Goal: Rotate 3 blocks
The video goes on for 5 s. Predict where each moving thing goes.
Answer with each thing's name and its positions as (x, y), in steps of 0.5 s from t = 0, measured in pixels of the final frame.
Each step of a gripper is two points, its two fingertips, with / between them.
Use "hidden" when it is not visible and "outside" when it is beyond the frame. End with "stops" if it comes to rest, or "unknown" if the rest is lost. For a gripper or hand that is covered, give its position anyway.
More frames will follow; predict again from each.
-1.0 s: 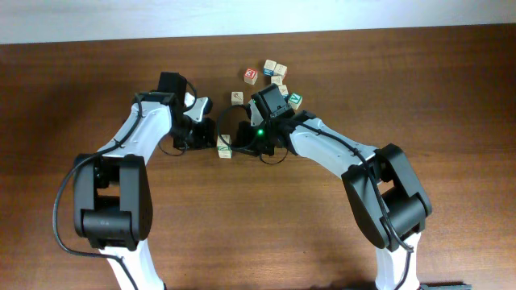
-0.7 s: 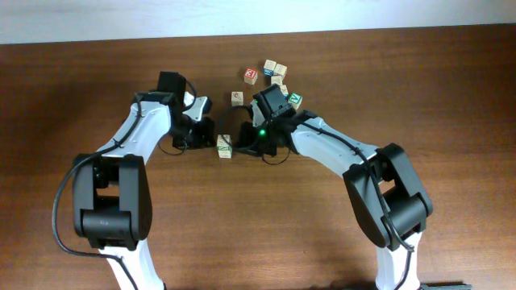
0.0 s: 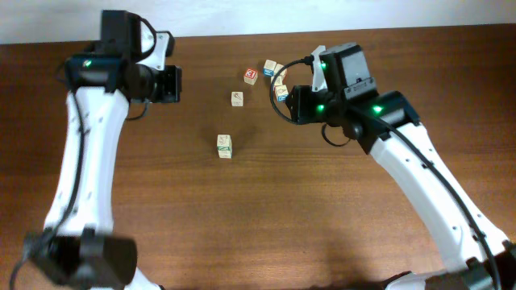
robot's left gripper: (176, 88)/(176, 88) (106, 83)/(162, 86) (104, 84)/(161, 86) (105, 84)/(161, 86) (104, 84)/(161, 86) (104, 84)/(161, 86) (104, 84)/(161, 86) (105, 86)/(161, 89) (109, 80)/(164, 83) (111, 140)/(162, 139) (114, 179)/(163, 176)
robot's right gripper: (288, 105)/(306, 104) (318, 104)/(364, 99) (343, 108)/(396, 101) (373, 87)/(429, 84) (380, 151)/(428, 146) (360, 176)/(401, 169) stops

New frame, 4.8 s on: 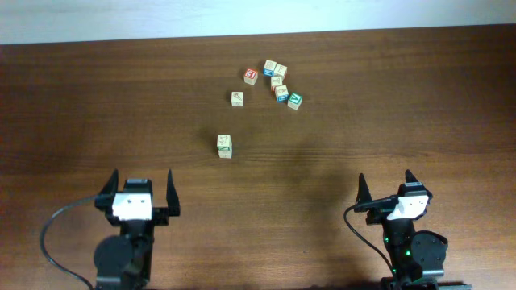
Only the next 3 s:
robot's left gripper: (118, 172)/(167, 171) (115, 183)/(164, 180) (122, 185)/(168, 184) stops

